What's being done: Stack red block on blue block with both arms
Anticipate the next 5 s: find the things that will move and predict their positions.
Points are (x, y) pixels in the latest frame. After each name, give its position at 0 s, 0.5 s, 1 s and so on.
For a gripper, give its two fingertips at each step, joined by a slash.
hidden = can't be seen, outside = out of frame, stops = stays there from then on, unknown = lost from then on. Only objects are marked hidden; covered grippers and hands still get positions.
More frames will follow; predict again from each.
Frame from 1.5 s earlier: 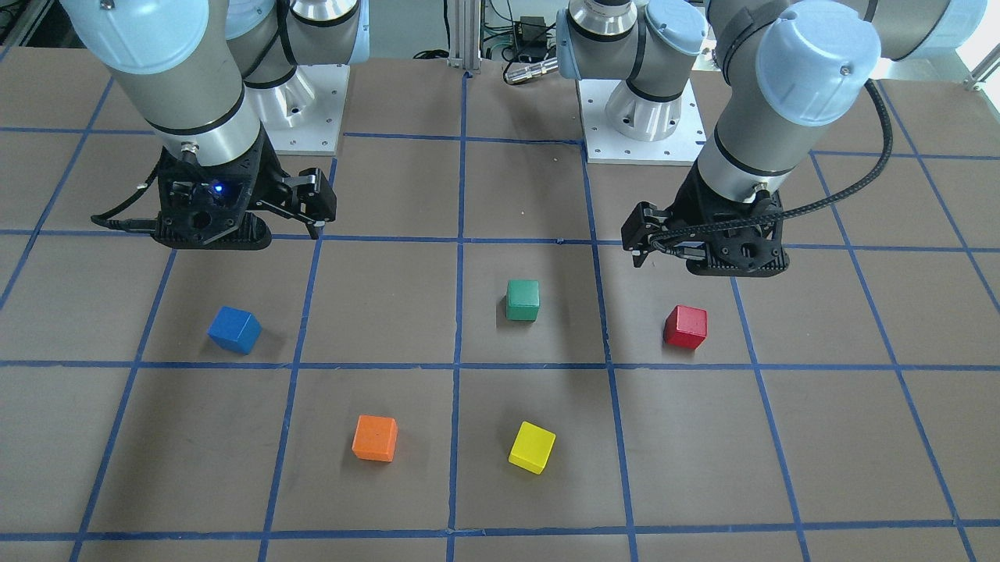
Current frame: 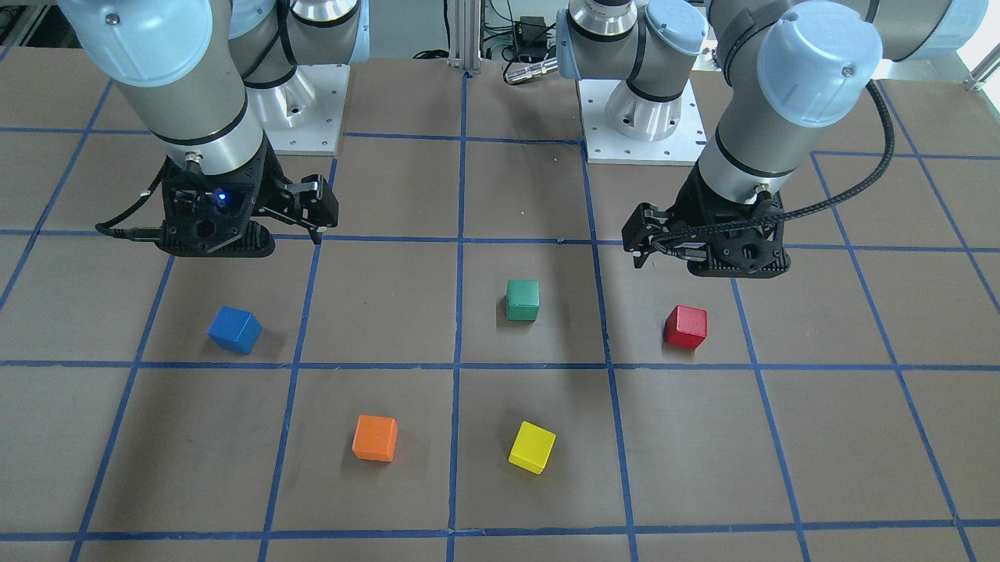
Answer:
robot's left gripper: (708, 264)/(639, 263) (707, 264)/(639, 264) (707, 264)/(639, 263) (707, 264)/(638, 263) (707, 263)/(639, 263) (710, 266)/(642, 262) (739, 292)/(674, 285) (749, 313)/(690, 304) (739, 318)/(684, 307) (724, 323)/(672, 311) (714, 326)/(668, 315)

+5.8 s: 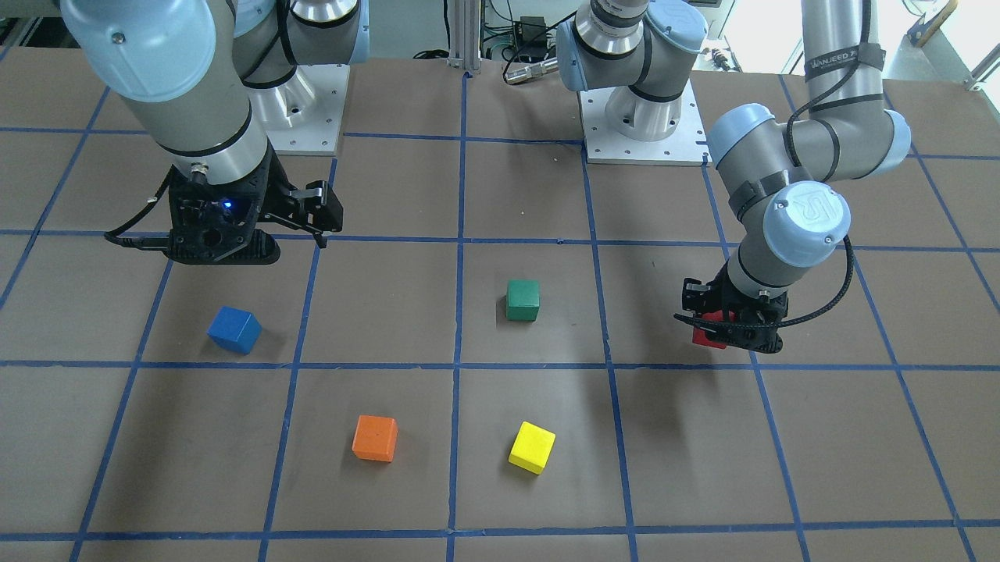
red block: (712, 328) (658, 328) (603, 328) (552, 331) (506, 338) (460, 345) (452, 345) stops
robot's left gripper: (730, 323)/(697, 317) (697, 323)/(661, 318) (623, 321)/(587, 319) (562, 323)/(527, 322) (512, 334)/(477, 334) (481, 340)/(447, 340) (471, 338)/(437, 338) (472, 338)/(439, 337) (474, 337)/(435, 337) (486, 336)/(427, 335) (511, 342)/(449, 343)
robot's right gripper: (318, 239)/(240, 239) (315, 239)/(237, 239) (310, 238)/(232, 240) (308, 237)/(229, 238) (303, 235)/(223, 236) stops

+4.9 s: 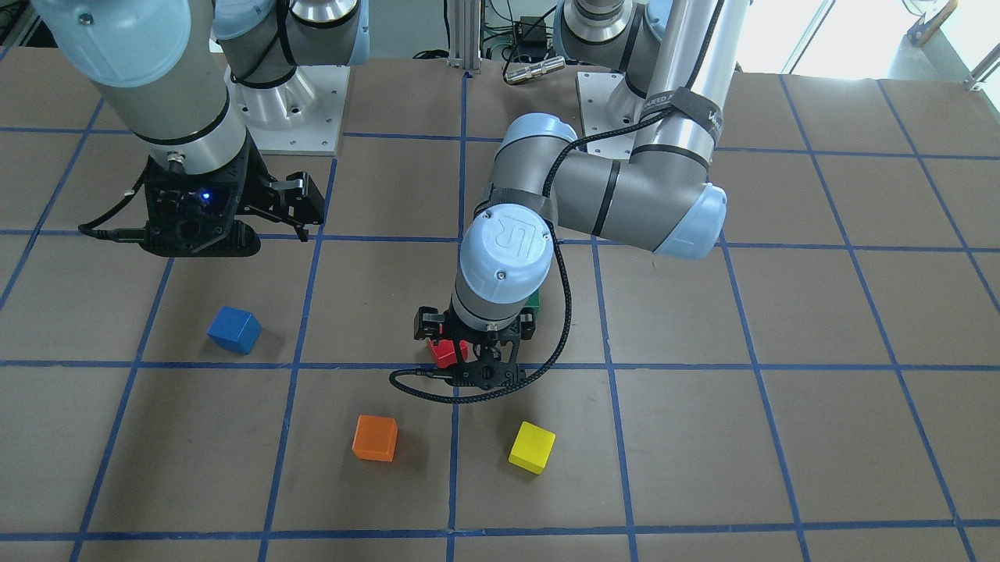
robot's left gripper: (501, 340)/(440, 341) (557, 348)/(493, 351) (609, 334)/(542, 332) (655, 301)/(589, 296) (672, 281)/(608, 277) (683, 265)/(619, 263) (685, 257)/(622, 255) stops
robot's right gripper: (300, 233)/(220, 234) (303, 236)/(224, 237) (307, 237)/(228, 238) (312, 244)/(235, 243) (351, 275)/(277, 273) (409, 307)/(340, 309) (451, 325)/(386, 331) (475, 331)/(416, 342) (474, 329)/(418, 344) (468, 330)/(416, 347) (464, 332)/(419, 347)

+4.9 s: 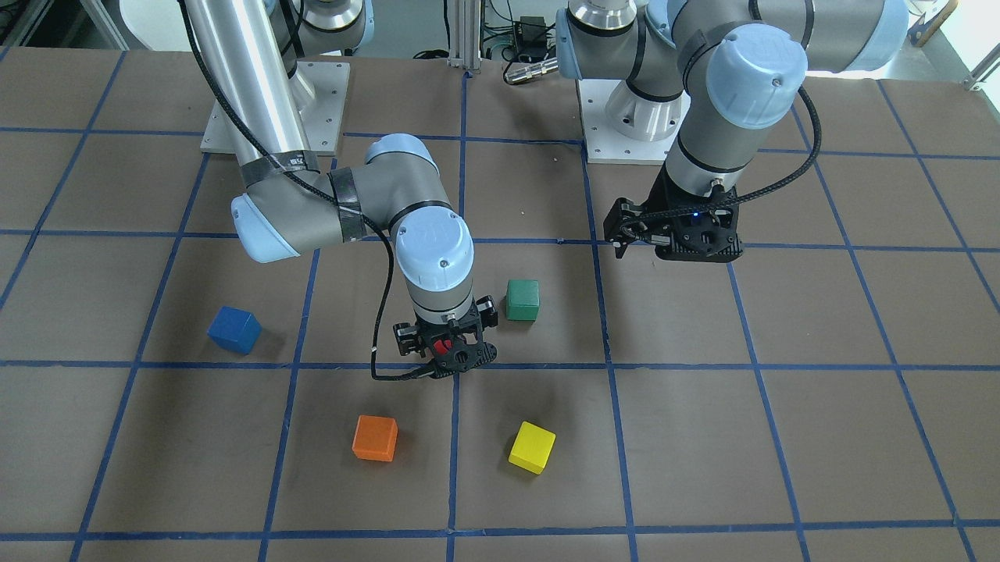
red block: (447, 345) (436, 339) (424, 334) (375, 327) (313, 320) (264, 320) (224, 322) (218, 326) (213, 331) (215, 328) (217, 324)
robot's left gripper: (683, 256)/(621, 255) (686, 253)/(624, 252) (690, 228)/(626, 226) (690, 217)/(626, 216) (689, 224)/(625, 222) stops
robot's right gripper: (467, 331)/(417, 347) (455, 337)/(424, 346) (442, 329)/(409, 338) (404, 310)/(366, 317) (331, 306)/(289, 309) (275, 314)/(232, 317) (238, 315)/(196, 315) (227, 323)/(187, 318) (225, 331)/(187, 324) (227, 326)/(190, 318) (230, 323)/(193, 315)

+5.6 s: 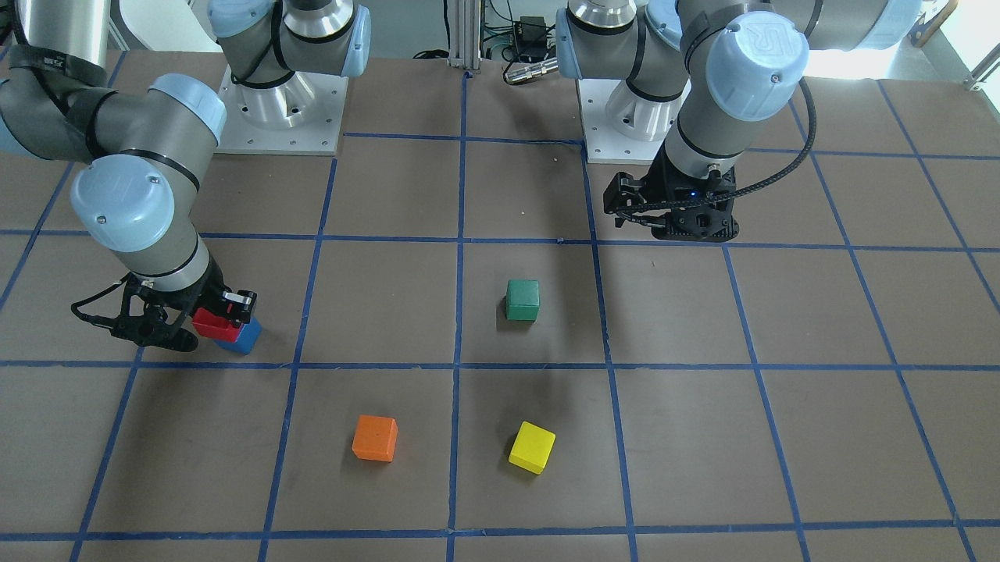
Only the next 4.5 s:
robot's left gripper: (681, 225)/(620, 223) (681, 225)/(620, 223) (688, 224)/(625, 223) (701, 226)/(635, 226) (704, 199)/(635, 199) (684, 217)/(615, 217) (680, 238)/(611, 238) (688, 221)/(618, 222) stops
robot's right gripper: (230, 321)/(194, 313) (239, 319)/(187, 308) (224, 306)/(157, 293) (213, 281)/(136, 269) (249, 268)/(169, 259) (280, 236)/(200, 230) (291, 227)/(212, 222) stops

